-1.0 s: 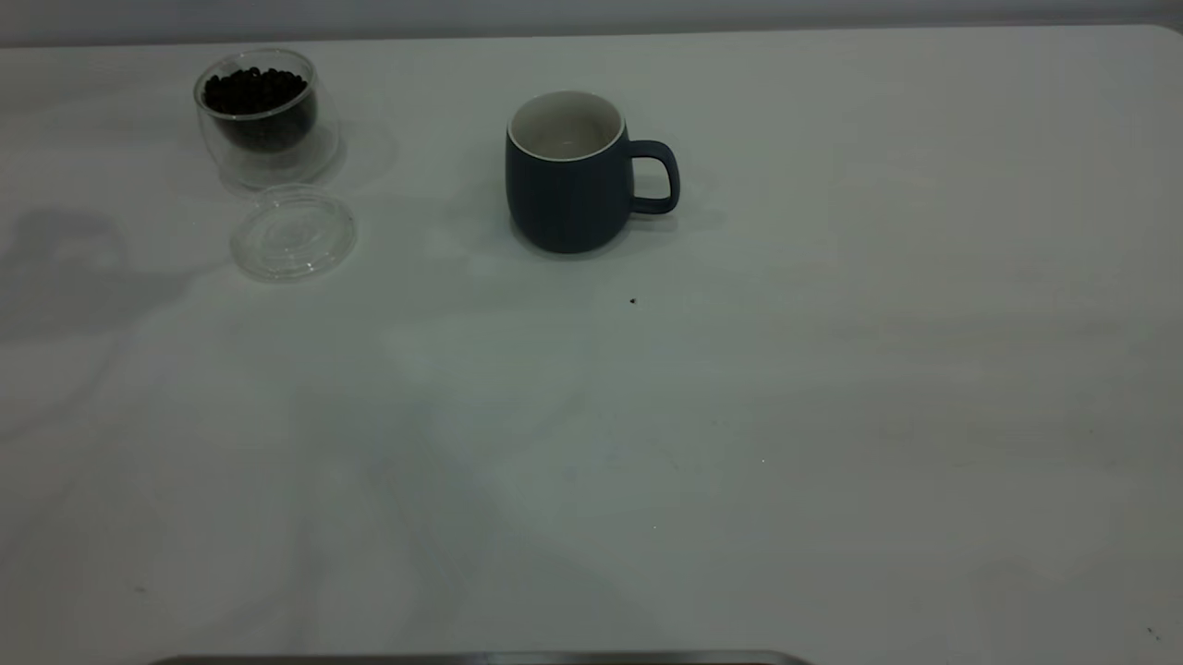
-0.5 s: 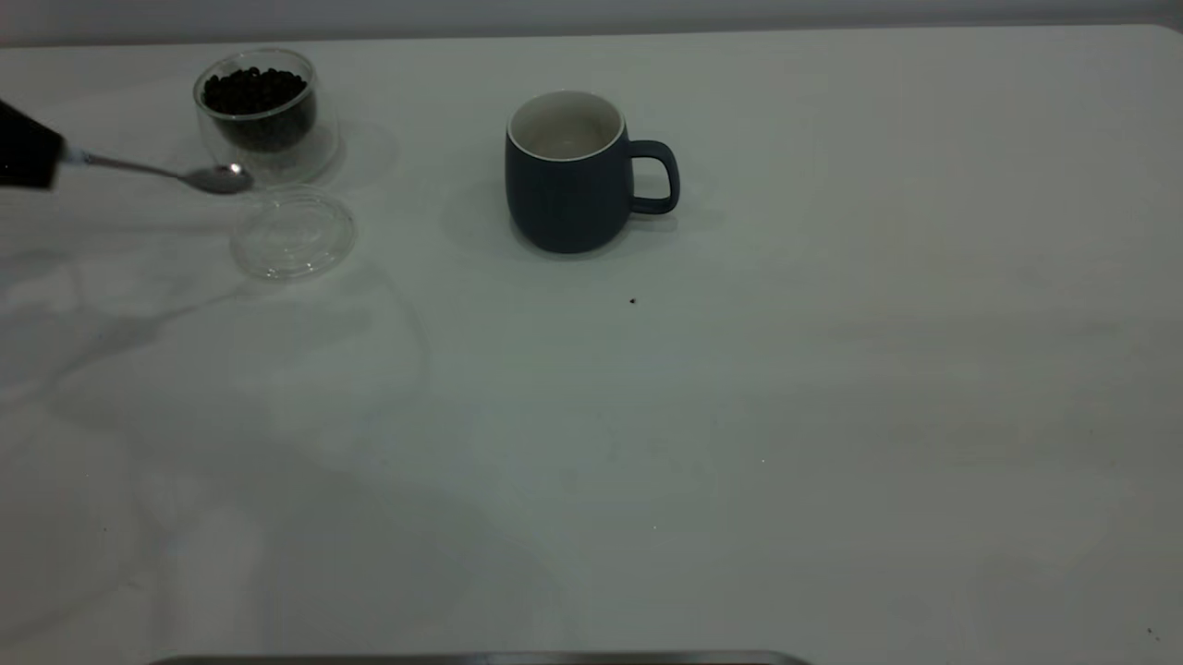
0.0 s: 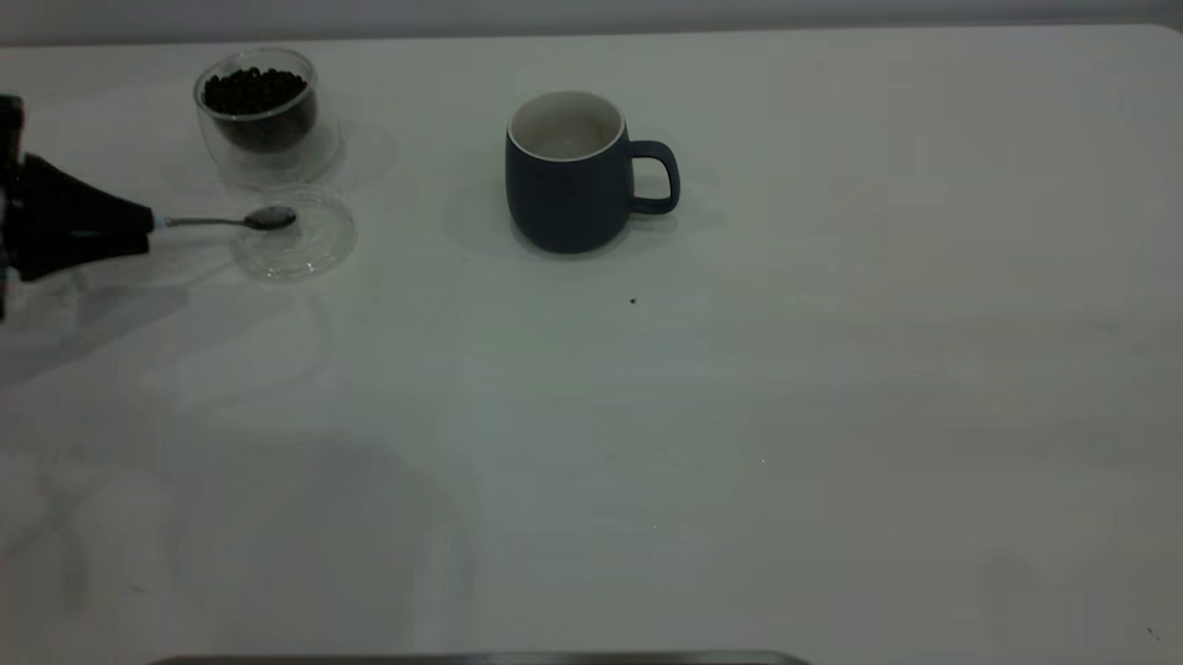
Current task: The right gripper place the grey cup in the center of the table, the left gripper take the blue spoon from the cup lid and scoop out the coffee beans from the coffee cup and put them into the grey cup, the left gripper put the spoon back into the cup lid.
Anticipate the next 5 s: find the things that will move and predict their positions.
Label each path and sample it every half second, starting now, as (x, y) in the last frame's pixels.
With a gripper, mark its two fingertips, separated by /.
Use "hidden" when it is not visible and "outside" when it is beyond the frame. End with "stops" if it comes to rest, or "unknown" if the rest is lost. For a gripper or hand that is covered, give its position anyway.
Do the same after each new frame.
blue-handled spoon: (194, 222) (222, 224) (249, 225) stops
left gripper: (152, 216)/(148, 244) (191, 222)/(188, 248) (231, 227)/(227, 251) (233, 220)/(226, 262) (231, 216)/(224, 275) (124, 188)/(122, 253) outside outside outside outside outside

